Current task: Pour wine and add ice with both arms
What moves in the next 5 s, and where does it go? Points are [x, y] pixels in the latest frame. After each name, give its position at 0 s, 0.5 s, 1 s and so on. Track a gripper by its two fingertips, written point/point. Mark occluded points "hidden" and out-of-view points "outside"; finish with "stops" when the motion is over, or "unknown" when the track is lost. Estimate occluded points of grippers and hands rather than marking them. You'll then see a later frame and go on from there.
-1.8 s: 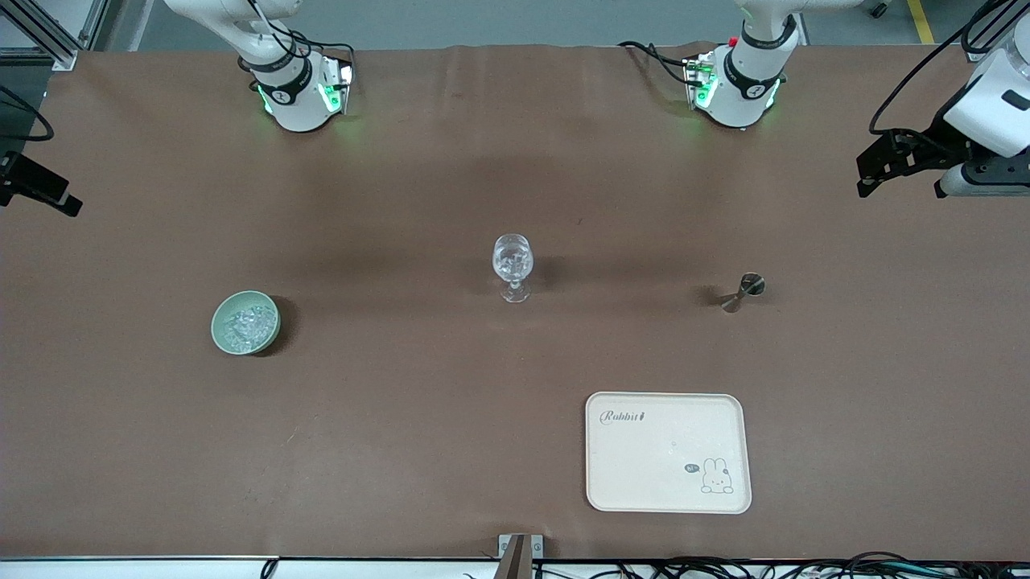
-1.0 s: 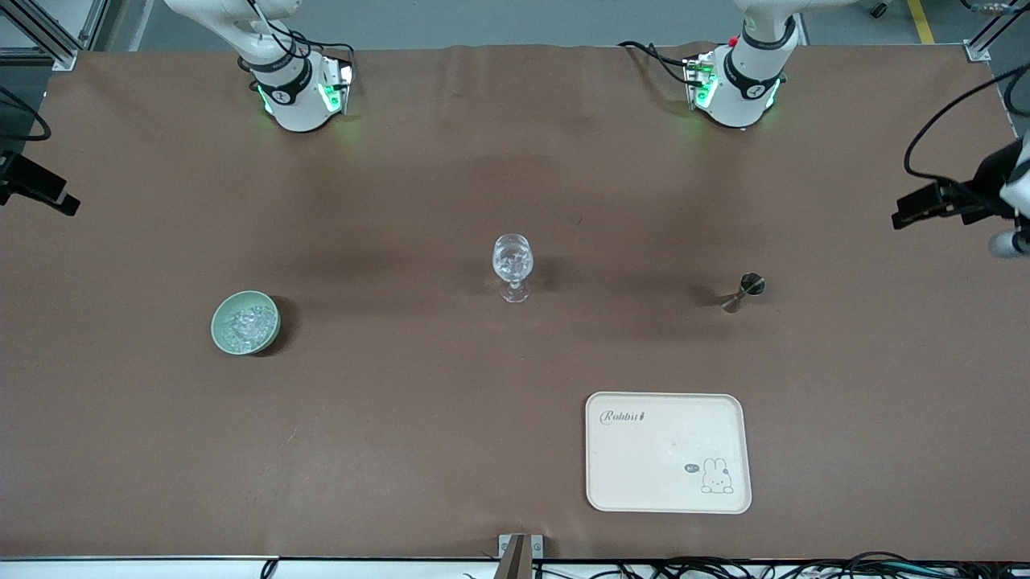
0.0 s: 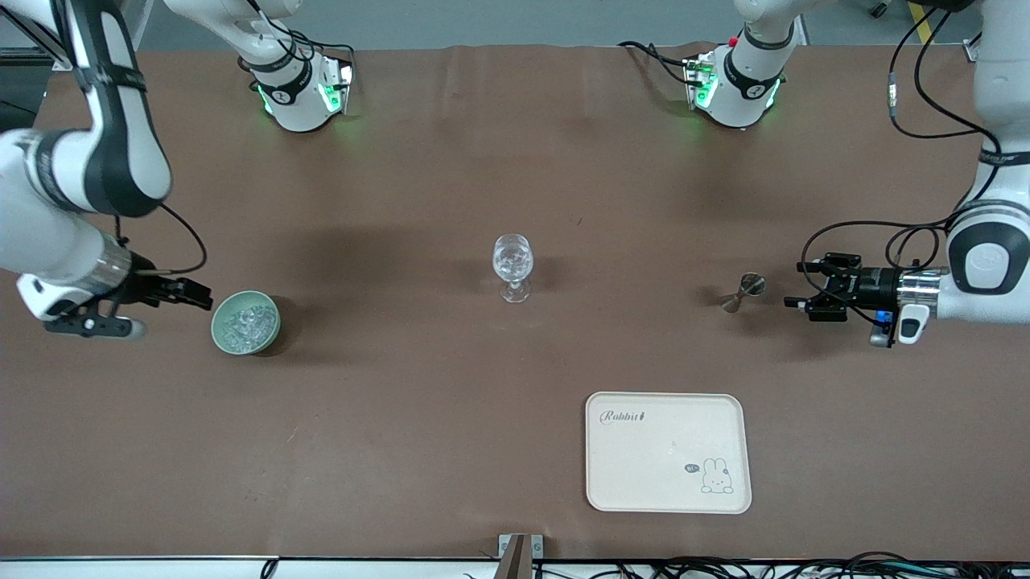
metal jigger: [744, 293] [744, 293] [744, 293] [744, 293] [743, 293] [741, 293] [734, 296] [701, 305] [655, 291] [615, 279] [576, 267]
robot's left gripper: [786, 301]/[797, 268] [770, 318]/[773, 280] [760, 317]/[764, 280] [741, 313]/[745, 280] [736, 311]/[739, 282] [733, 305]/[735, 287] [729, 301]/[730, 292] [692, 314]/[694, 304] [641, 298]/[644, 287] [573, 284]/[577, 274] [546, 279]/[550, 270]
robot's right gripper: [158, 301]/[206, 304] [202, 321]/[242, 320] [225, 321]/[254, 320] [232, 319]/[253, 318] [235, 319]/[254, 318] [236, 319]/[254, 318] [237, 318]/[254, 317] [240, 319]/[251, 318] [218, 320]/[229, 319] [138, 309]/[151, 310] [58, 239]/[73, 241]

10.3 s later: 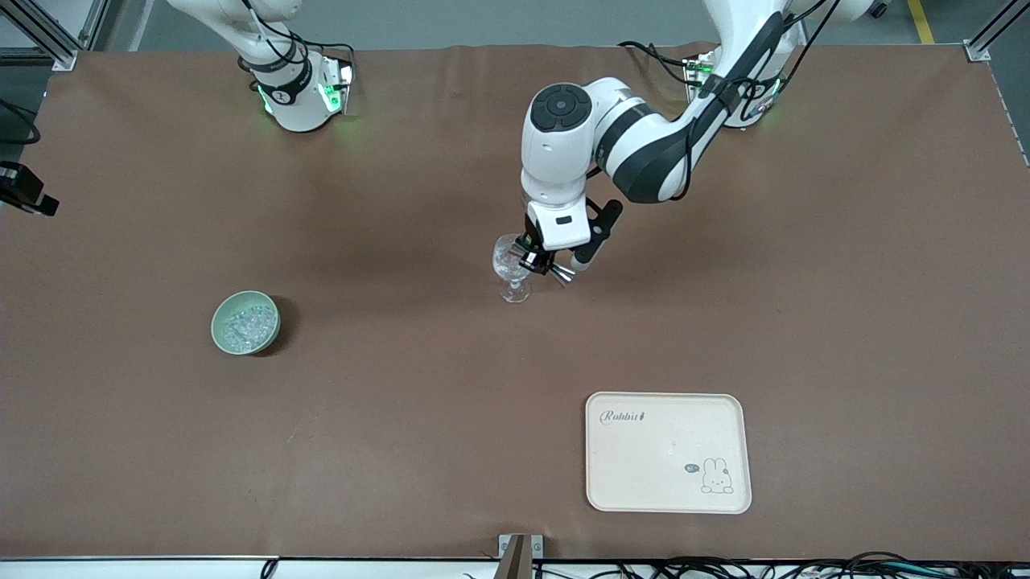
metal jigger: [546, 264] [529, 268] [590, 351] [643, 406] [687, 448] [691, 445] [696, 442] stops
robot's left gripper: [540, 270]/[546, 262] [546, 284]/[549, 274] [599, 360]/[597, 348] [655, 436]/[651, 425] [687, 459]/[682, 449] [701, 459]/[695, 449] [695, 455]/[690, 445] [705, 461]/[689, 425] [775, 411]/[773, 365] [806, 356]/[835, 318] [881, 315]/[939, 299]
robot's right gripper: [39, 207]/[55, 209] [41, 206]/[57, 208] [148, 198]/[163, 200] [362, 192]/[376, 196] [484, 217]/[496, 220] [500, 233]/[512, 236] [496, 243]/[507, 246] [497, 247]/[509, 250] [498, 247]/[509, 250] [490, 244]/[519, 252] [462, 253]/[510, 269]

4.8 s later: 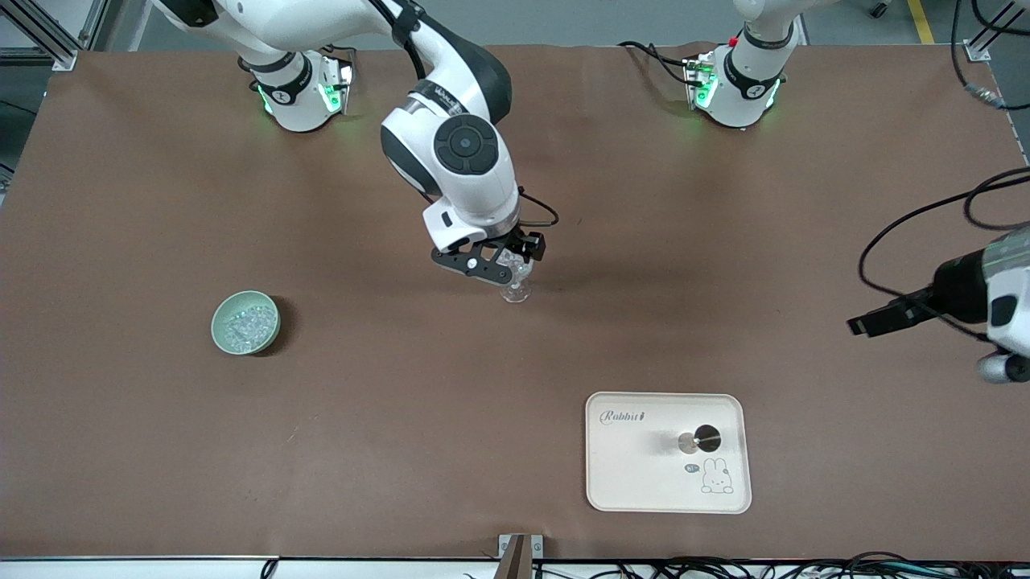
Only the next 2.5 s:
robot's left gripper: [849, 328]/[896, 305] [892, 275]/[965, 270] [850, 195]/[921, 193] [855, 181]/[920, 177] [853, 180]/[920, 177] [856, 186]/[926, 183]
robot's right gripper: [484, 244]/[525, 256] [365, 258]/[417, 284] [176, 254]/[235, 284] [6, 231]/[78, 251] outside/[59, 230] outside/[69, 226]

